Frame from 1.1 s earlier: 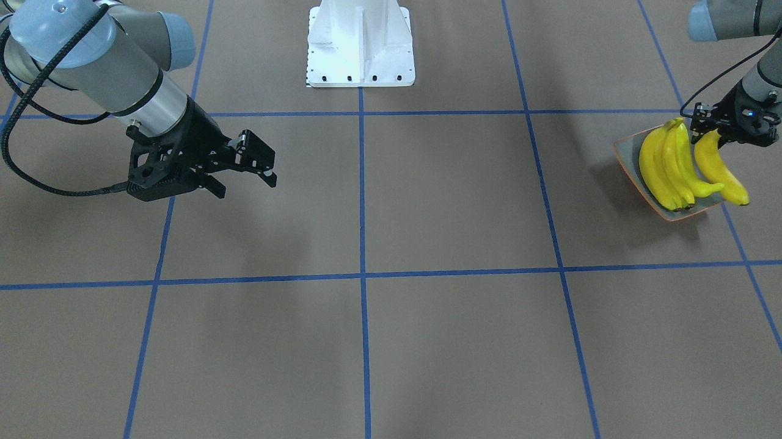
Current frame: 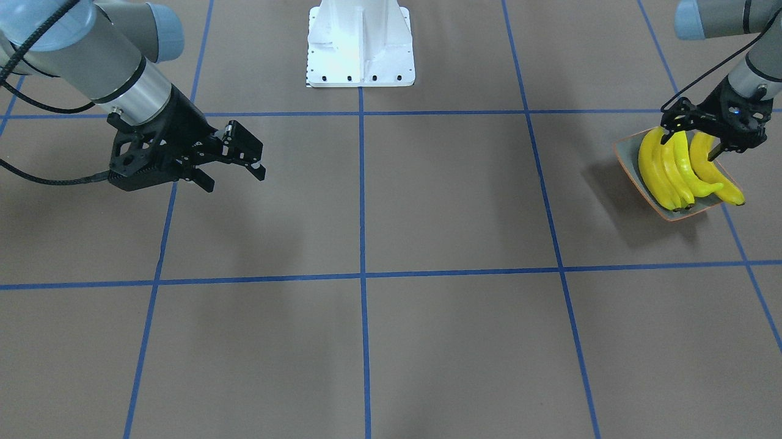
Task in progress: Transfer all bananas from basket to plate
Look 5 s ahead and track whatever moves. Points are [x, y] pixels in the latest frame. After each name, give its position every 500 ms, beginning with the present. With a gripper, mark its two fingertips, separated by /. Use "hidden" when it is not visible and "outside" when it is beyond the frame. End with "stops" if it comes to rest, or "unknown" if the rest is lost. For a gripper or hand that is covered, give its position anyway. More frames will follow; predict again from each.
robot's left gripper: [702, 158]/[657, 142] [711, 156]/[659, 144] [743, 173]/[691, 166] [774, 199]/[723, 197] [773, 194]/[726, 190] [773, 188]/[728, 184] [781, 189]/[734, 186] stops
robot's right gripper: [247, 178]/[200, 188] [135, 193]/[88, 198] [20, 181]/outside outside outside outside outside outside outside stops

